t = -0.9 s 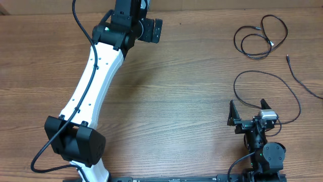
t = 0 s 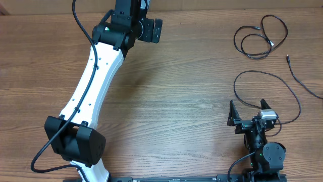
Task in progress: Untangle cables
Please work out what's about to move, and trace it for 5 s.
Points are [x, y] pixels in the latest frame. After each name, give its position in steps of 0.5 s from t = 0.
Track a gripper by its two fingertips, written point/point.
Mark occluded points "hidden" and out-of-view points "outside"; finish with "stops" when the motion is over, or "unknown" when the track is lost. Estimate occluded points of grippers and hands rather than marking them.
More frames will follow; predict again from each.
robot's left gripper: [131, 22]/[157, 27] [126, 16]/[154, 21] [101, 21]/[132, 25] [87, 22]/[120, 24] [68, 73]/[101, 72] [79, 108]/[107, 106] [85, 107]/[109, 103] [85, 108]/[112, 106] stops

